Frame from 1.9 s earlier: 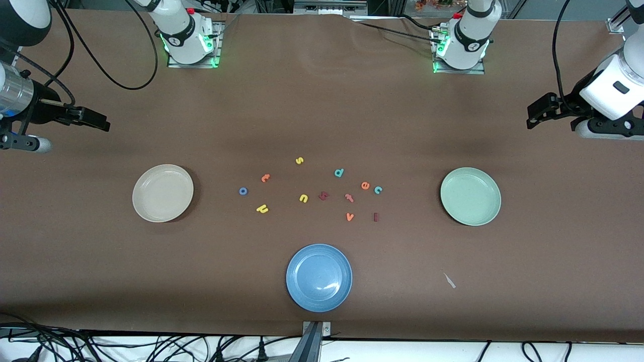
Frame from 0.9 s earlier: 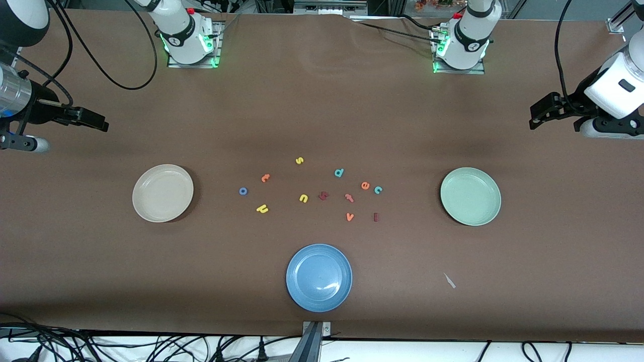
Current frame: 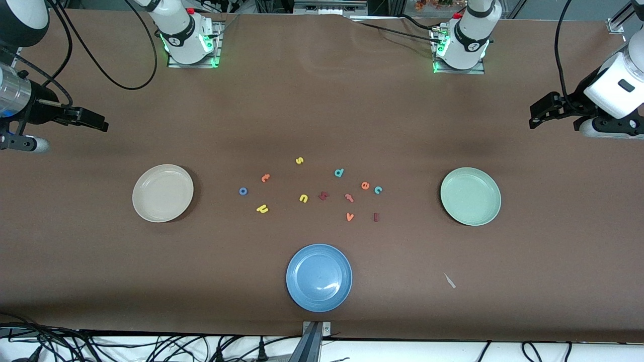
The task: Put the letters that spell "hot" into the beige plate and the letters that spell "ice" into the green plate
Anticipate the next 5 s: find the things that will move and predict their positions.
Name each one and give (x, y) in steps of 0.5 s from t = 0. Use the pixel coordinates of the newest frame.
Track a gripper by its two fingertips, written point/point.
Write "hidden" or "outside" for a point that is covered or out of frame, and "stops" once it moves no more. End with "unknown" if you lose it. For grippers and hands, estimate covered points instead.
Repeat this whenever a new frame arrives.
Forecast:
robot's left gripper: (532, 124)/(574, 125) (532, 123)/(574, 124) (531, 123)/(574, 124) (531, 123)/(574, 124) (532, 123)/(574, 124) (532, 123)/(574, 124) (532, 123)/(574, 124) (532, 123)/(574, 124) (531, 123)/(574, 124) (526, 124)/(567, 126) (496, 136)/(534, 139)
robot's right gripper: (70, 122)/(105, 128) (69, 122)/(104, 128) (69, 122)/(104, 128) (68, 122)/(103, 128) (68, 122)/(103, 128) (68, 122)/(102, 128) (68, 122)/(102, 128) (68, 121)/(102, 128) (68, 121)/(102, 128) (92, 128)/(126, 132) (140, 147)/(172, 152)

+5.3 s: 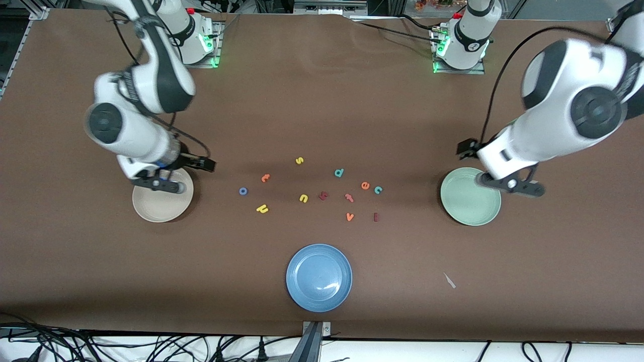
blue letter o: (243, 191) (243, 191) (243, 191) (243, 191) (243, 191) hidden hidden hidden (175, 190) stops
robot's left gripper: (463, 155)/(498, 162) (407, 192)/(438, 196) (375, 208)/(403, 213) (372, 208)/(391, 213) (372, 211)/(387, 215) (375, 213)/(382, 215) (392, 223)/(394, 223) (439, 213)/(441, 214) (472, 198)/(474, 198) (464, 190)/(467, 190) (452, 190)/(474, 195)
robot's right gripper: (182, 163)/(210, 169) (215, 174)/(240, 179) (225, 184)/(250, 189) (231, 188)/(253, 192) (237, 190)/(249, 192) (240, 191)/(247, 192) (219, 192)/(226, 193) (167, 186)/(174, 186) (165, 183)/(186, 187) (215, 177)/(234, 192) (247, 171)/(264, 188)

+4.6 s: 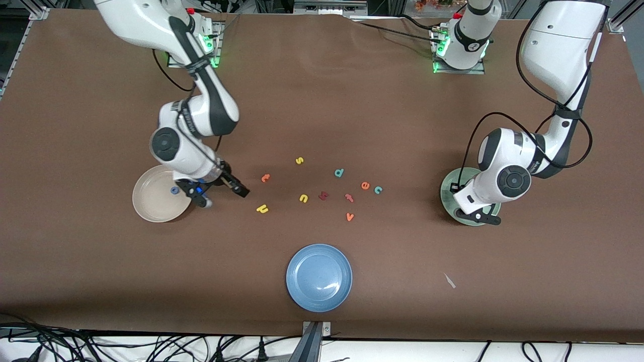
orange letter t: (266, 178) (266, 178) (266, 178) hidden hidden hidden hidden (173, 181) hidden hidden (151, 187)
robot's left gripper: (461, 189)/(469, 191) (444, 189)/(471, 196) (408, 189)/(437, 186) (376, 198)/(396, 182) (370, 196)/(382, 183) (371, 190)/(381, 180) (374, 188)/(378, 183) (403, 186)/(409, 181) (451, 188)/(457, 185) (447, 188)/(464, 181) (414, 186)/(439, 174)
robot's right gripper: (229, 175)/(247, 191) (248, 171)/(265, 188) (252, 169)/(267, 186) (256, 169)/(269, 184) (261, 171)/(272, 181) (265, 175)/(269, 178) (222, 181)/(226, 184) (171, 177)/(176, 177) (159, 185)/(179, 185) (204, 189)/(228, 200) (242, 196)/(259, 215)

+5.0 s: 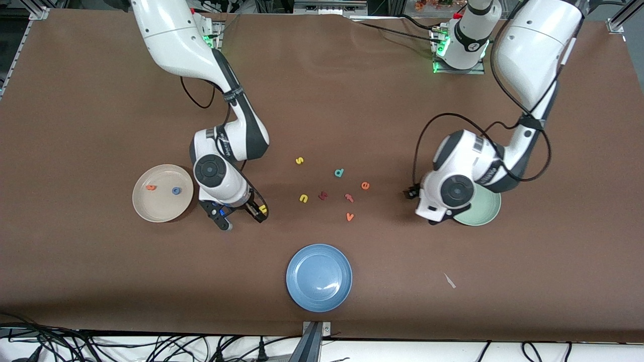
yellow letter h: (263, 209) hidden hidden hidden hidden hidden (162, 193) stops
orange letter e: (365, 185) (365, 185) hidden hidden hidden hidden hidden hidden hidden hidden (471, 196)
robot's left gripper: (414, 186)/(439, 174) (369, 184)/(390, 170) (360, 189)/(370, 178) (360, 188)/(369, 178) (362, 185)/(367, 180) (380, 188)/(385, 183) (436, 190)/(444, 187) (467, 188)/(475, 186) (468, 191)/(487, 186) (462, 194)/(490, 187) (475, 181)/(509, 175)
robot's right gripper: (242, 196)/(259, 215) (255, 196)/(269, 217) (258, 201)/(267, 215) (262, 207)/(265, 212) (222, 200)/(228, 204) (177, 188)/(184, 190) (159, 190)/(177, 192) (157, 181)/(186, 189) (159, 176)/(190, 181) (102, 155)/(139, 158) (76, 107)/(114, 111)

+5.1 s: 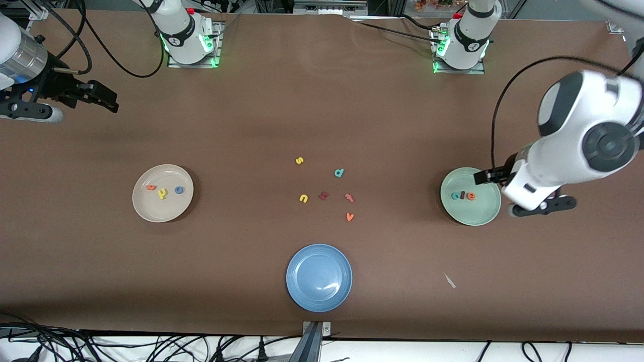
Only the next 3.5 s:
robot's left gripper: (480, 178)/(515, 172) (512, 161)/(553, 161) (531, 153)/(572, 155) (522, 137)/(563, 140) (527, 133)/(568, 134) (527, 131)/(568, 133) (528, 127)/(569, 128) (529, 122)/(571, 124)
robot's right gripper: (77, 105)/(115, 110) (77, 109)/(114, 113) (73, 112)/(109, 118) (71, 109)/(107, 115) (71, 108)/(108, 114) (67, 108)/(102, 115) (68, 109)/(103, 115) (63, 110)/(99, 113)

